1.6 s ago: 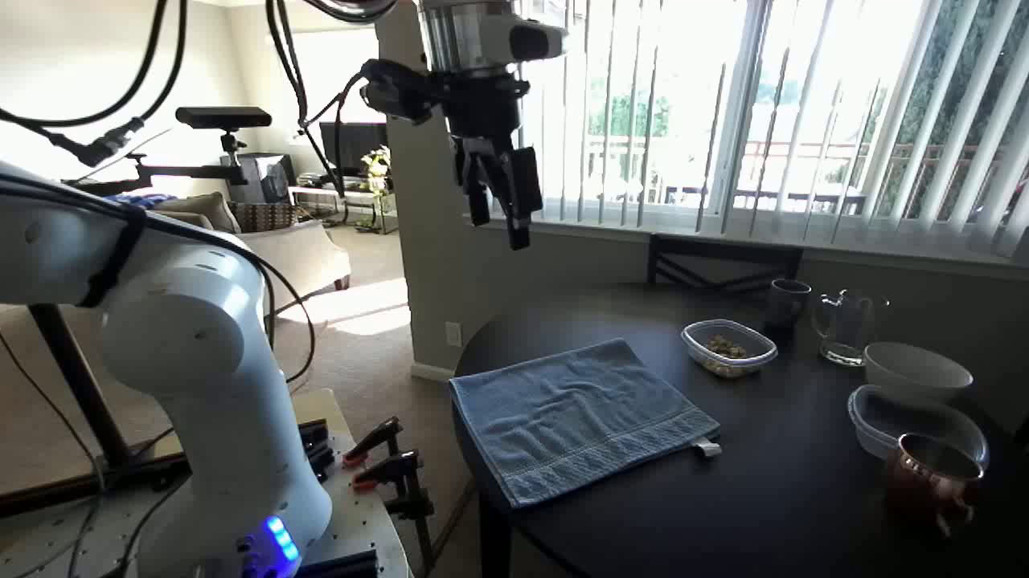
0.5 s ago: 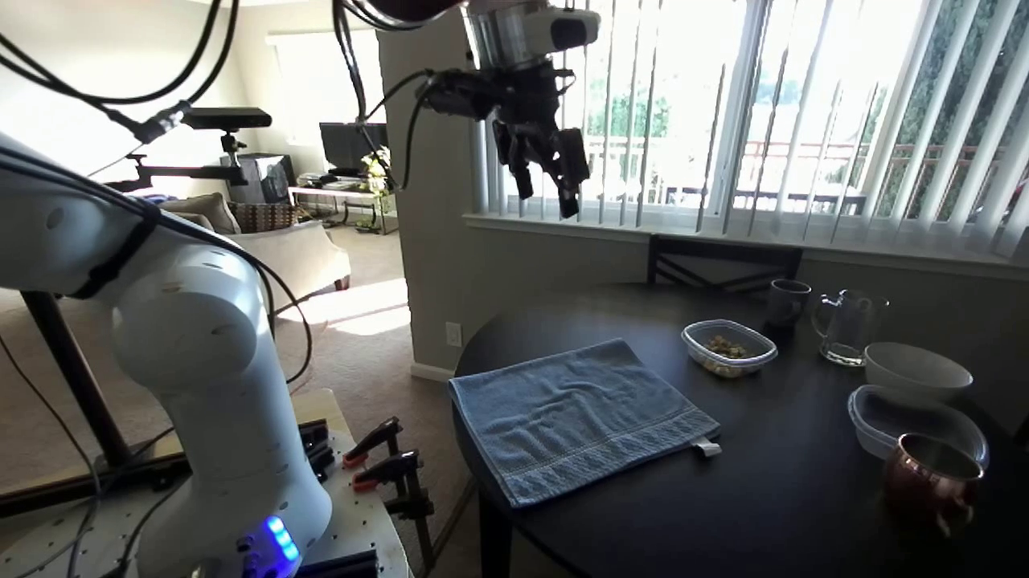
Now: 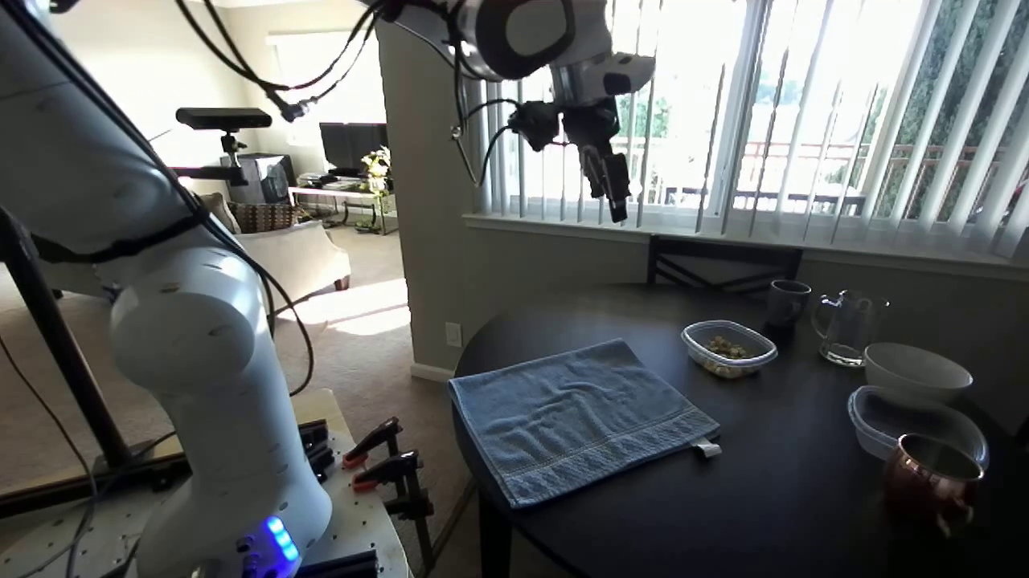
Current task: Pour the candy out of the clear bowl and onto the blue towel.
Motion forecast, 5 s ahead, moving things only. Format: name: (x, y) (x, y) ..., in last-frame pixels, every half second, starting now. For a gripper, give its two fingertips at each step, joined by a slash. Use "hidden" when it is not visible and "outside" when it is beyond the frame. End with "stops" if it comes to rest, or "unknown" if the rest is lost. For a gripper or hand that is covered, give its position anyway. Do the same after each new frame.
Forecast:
gripper: (619, 219)/(599, 199) (658, 239)/(655, 214) (642, 232)/(656, 207) (643, 232)/(657, 207) (663, 255)/(680, 232) (675, 304)/(701, 286) (670, 326)/(701, 315) (679, 345)/(712, 336) (678, 356)/(710, 348) (699, 353)/(716, 349) (701, 346)/(703, 346)

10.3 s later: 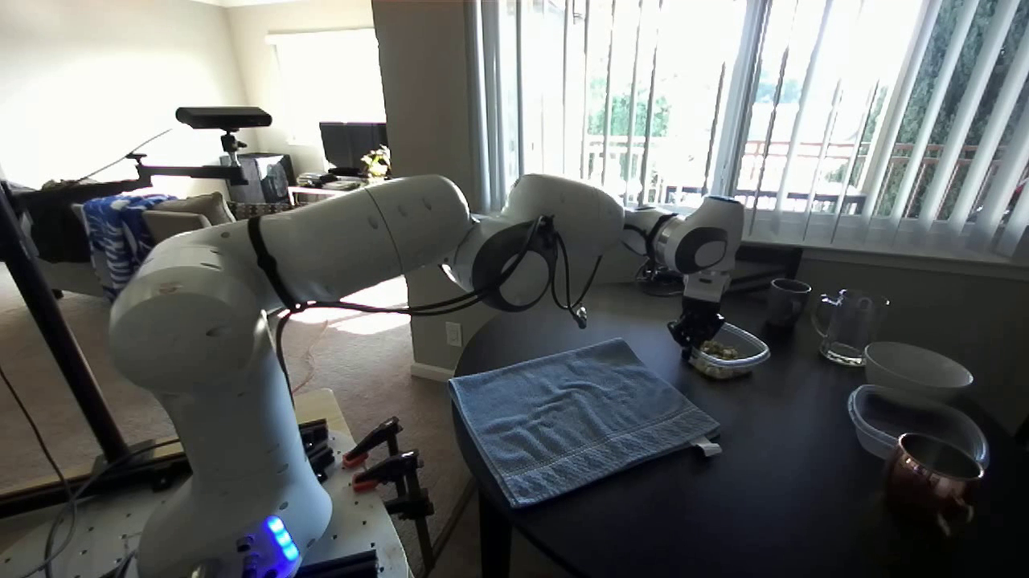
clear plastic bowl: (723, 350) (731, 346) (744, 339) (733, 333) (720, 326) (697, 343) (677, 355) (661, 360) (643, 359) (624, 357) (601, 350)
pile of candy: (719, 360) (726, 358) (738, 350) (730, 343) (720, 336) (695, 355) (675, 368) (662, 373) (645, 377) (627, 381) (609, 382)
gripper: (687, 360)/(693, 359) (700, 347)/(702, 346) (712, 340)/(714, 339) (707, 338)/(709, 337) (694, 318)/(696, 319) (671, 334)/(673, 334) (650, 343)/(652, 344) (631, 348)/(633, 349) (625, 346)/(626, 347) (602, 339)/(603, 340) (568, 325)/(569, 327)

